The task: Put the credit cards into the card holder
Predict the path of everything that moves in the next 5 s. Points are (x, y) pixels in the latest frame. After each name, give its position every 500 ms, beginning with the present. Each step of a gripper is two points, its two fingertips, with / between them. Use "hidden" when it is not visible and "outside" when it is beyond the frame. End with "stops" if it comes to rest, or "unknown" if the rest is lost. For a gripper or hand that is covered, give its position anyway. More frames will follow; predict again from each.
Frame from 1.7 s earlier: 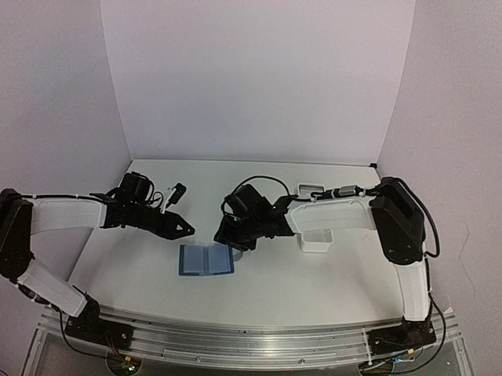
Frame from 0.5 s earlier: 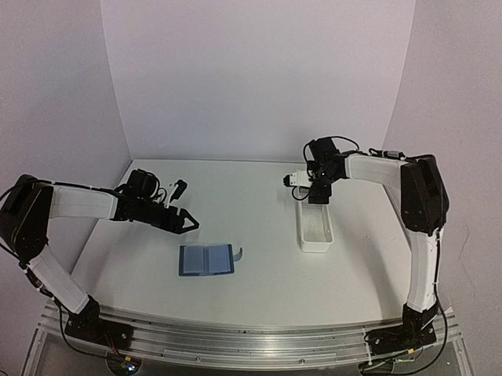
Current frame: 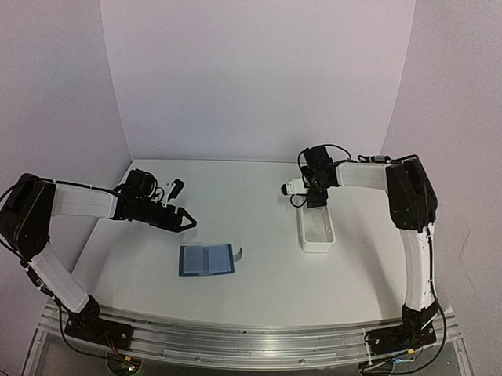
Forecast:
white credit card: hidden hidden hidden hidden hidden (253, 132) (237, 188) (217, 245) (214, 253) stops
robot's left gripper: (181, 221)/(195, 224) (180, 221)/(194, 224) (180, 221)/(194, 223) (181, 221)/(194, 223) (182, 222)/(195, 224) (178, 229)/(192, 229) (170, 262)/(184, 256) (180, 262)/(189, 255) (182, 261)/(189, 255) (184, 260)/(187, 257) (185, 260)/(185, 260)
robot's right gripper: (312, 201)/(308, 176) (311, 200)/(307, 176) (310, 194)/(308, 174) (309, 190)/(308, 184) (309, 186)/(309, 186) (289, 148)/(289, 148) (230, 208)/(230, 208) (214, 239)/(214, 239) (219, 249)/(219, 249) stops

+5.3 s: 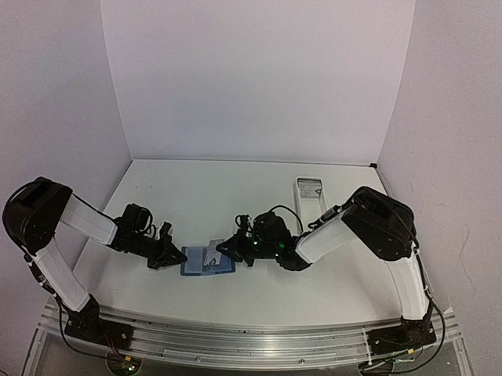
blue card holder: (208, 260) (208, 260) (208, 260) (207, 260) (208, 260) (208, 260) (208, 260) (206, 258) (202, 262) (198, 263) (198, 264)
white credit card: (214, 252) (212, 254) (207, 260) (199, 259) (199, 260) (199, 260) (199, 260) (193, 258) (189, 261) stops
robot's right gripper: (217, 248)/(217, 248) (215, 250)/(215, 250) (211, 257)/(211, 257) (200, 254)/(203, 257) (189, 252)/(209, 255) (212, 253)/(215, 254) (210, 259)/(210, 259) (203, 258)/(203, 258) (201, 265)/(201, 265) (196, 265)/(196, 265) (197, 265)/(197, 265)

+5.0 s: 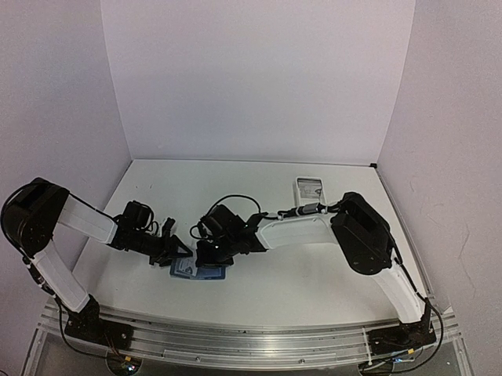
robot's left gripper: (184, 259)/(191, 254) (180, 253)/(192, 249) (171, 242)/(192, 245) (179, 258)/(203, 266) (180, 256)/(204, 262) (181, 255)/(196, 259) (180, 253)/(206, 259) stops
robot's right gripper: (197, 264)/(197, 264) (226, 185)/(231, 186) (298, 149)/(319, 143) (308, 176)/(318, 155) (310, 188)/(313, 162) (309, 191)/(310, 165) (310, 190)/(310, 165) (308, 192)/(307, 168) (309, 191)/(307, 168) (309, 188)/(308, 168) (308, 184)/(308, 177)

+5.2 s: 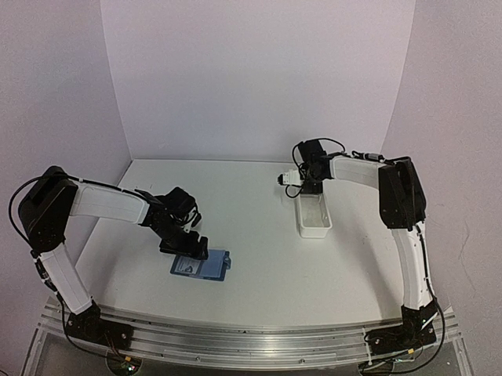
white credit card: hidden hidden hidden (221, 226) (207, 255) (196, 255) (196, 247) (199, 227) (199, 213) (190, 212) (187, 221)
robot's left gripper: (180, 254)/(205, 259) (180, 254)/(205, 258) (171, 252)/(197, 255) (161, 245)/(183, 241) (161, 260)/(173, 258) (173, 255)/(179, 253) (169, 256)/(178, 254) (169, 233)/(185, 228) (183, 221)/(185, 217) (184, 212)/(184, 210) (184, 228)/(184, 227)
robot's right gripper: (308, 184)/(308, 181) (310, 174)/(310, 174) (269, 141)/(269, 141) (221, 221)/(221, 221) (207, 250)/(207, 250) (195, 246)/(195, 246) (201, 243)/(201, 243) (206, 223)/(206, 223) (191, 203)/(191, 203) (188, 203)/(188, 203) (200, 223)/(208, 225)

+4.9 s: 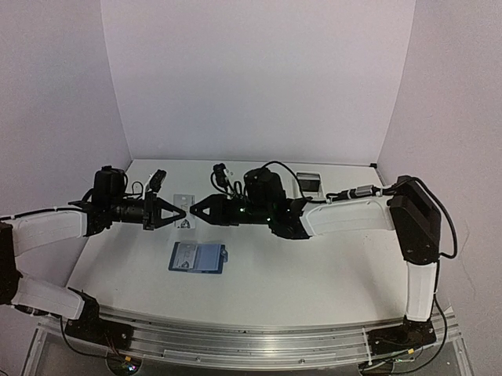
white credit card: (184, 211) (192, 246) (191, 250) (194, 251) (196, 251) (198, 252) (199, 256) (200, 259) (201, 258) (198, 258) (197, 258)
robot's left gripper: (184, 215)/(184, 215) (191, 249)/(192, 249) (191, 252)/(191, 252) (195, 255)/(195, 255) (196, 256)/(196, 256) (199, 254)/(199, 254) (198, 259)/(198, 259) (201, 260)/(202, 260) (206, 260)/(206, 260) (204, 257)/(212, 251) (199, 255)/(212, 248)
robot's right gripper: (191, 210)/(197, 211) (213, 251)/(220, 253) (216, 252)/(227, 254) (219, 253)/(223, 254) (225, 259)/(226, 259) (217, 261)/(217, 262) (221, 259)/(221, 259) stops

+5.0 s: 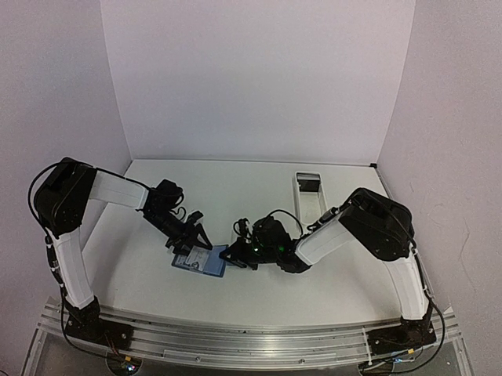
blue card holder: (201, 258) (201, 258) (201, 258) (201, 257) (201, 257) (201, 257) (201, 256) (204, 255) (207, 254) (210, 247) (213, 234)
white credit card: (189, 254) (189, 254) (189, 254) (189, 254) (189, 254) (189, 254) (189, 254) (192, 252) (196, 251) (199, 245) (202, 233)
white credit card: (197, 258) (198, 258) (202, 258) (206, 257) (207, 257) (207, 259) (209, 259) (213, 258) (217, 258) (222, 251) (225, 237)
robot's left gripper: (198, 255)/(210, 249) (198, 254)/(201, 253) (202, 254)/(202, 254) (208, 254)/(209, 254) (202, 254)/(214, 250) (197, 252)/(214, 248) (203, 254)/(220, 249) (208, 249)/(223, 246) (213, 249)/(226, 247) (200, 218)/(214, 211) (166, 217)/(179, 207)
robot's right gripper: (221, 255)/(221, 255) (221, 255)/(221, 255) (221, 256)/(221, 256) (221, 256)/(221, 256) (221, 254)/(221, 254) (222, 254)/(222, 254) (222, 254)/(222, 254) (220, 249)/(224, 252) (220, 248)/(223, 250) (228, 248)/(228, 248) (225, 212)/(225, 212)

